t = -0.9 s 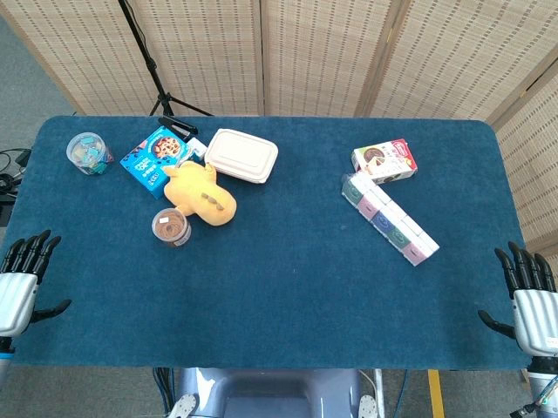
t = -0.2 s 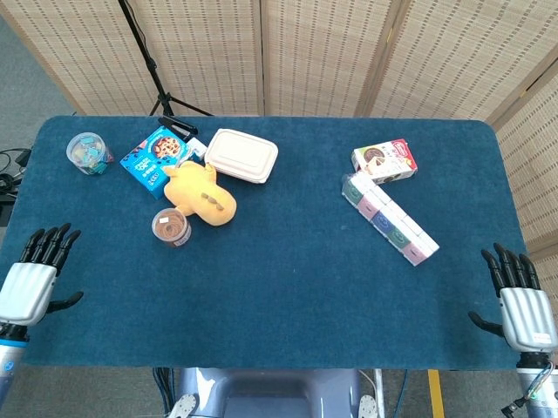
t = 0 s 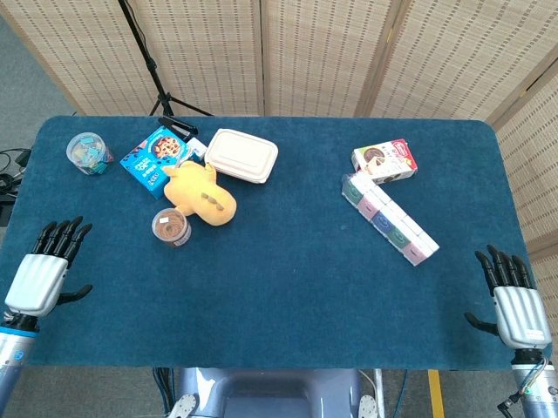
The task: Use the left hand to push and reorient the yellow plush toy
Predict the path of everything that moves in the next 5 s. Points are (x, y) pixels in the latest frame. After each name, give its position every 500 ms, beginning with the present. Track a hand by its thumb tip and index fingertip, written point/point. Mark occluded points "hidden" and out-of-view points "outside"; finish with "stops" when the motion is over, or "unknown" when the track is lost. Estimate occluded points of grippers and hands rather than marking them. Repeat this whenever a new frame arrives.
left robot hand: (92, 286)/(92, 225) (156, 229)/(150, 170) (197, 202)/(190, 151) (220, 203)/(212, 159) (242, 210)/(235, 170) (265, 232)/(266, 184) (259, 229)/(258, 182) (237, 211)/(231, 168) (229, 205)/(221, 164) (248, 226)/(248, 180) (257, 239)/(264, 188)
right robot hand: (465, 313)/(475, 252) (473, 308)/(485, 247) (481, 309)/(496, 250) (482, 311)/(498, 252) (483, 313)/(500, 253) (484, 313)/(501, 253) (481, 313)/(499, 253) (480, 313)/(496, 253) (478, 308)/(493, 249) stops

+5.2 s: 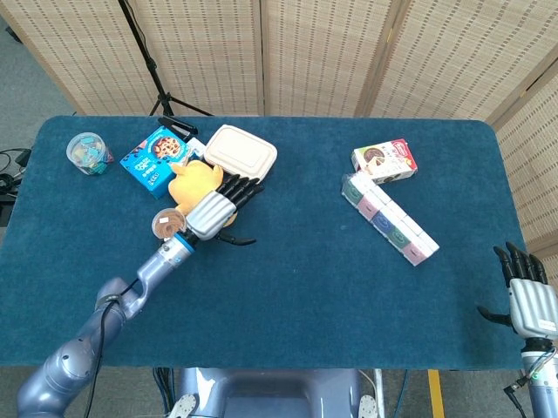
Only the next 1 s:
left robot hand: (256, 240)/(264, 187) (201, 242)/(200, 181) (97, 276)/(87, 212)
right robot hand: (478, 307)/(493, 246) (472, 305)/(487, 244) (467, 306)/(482, 243)

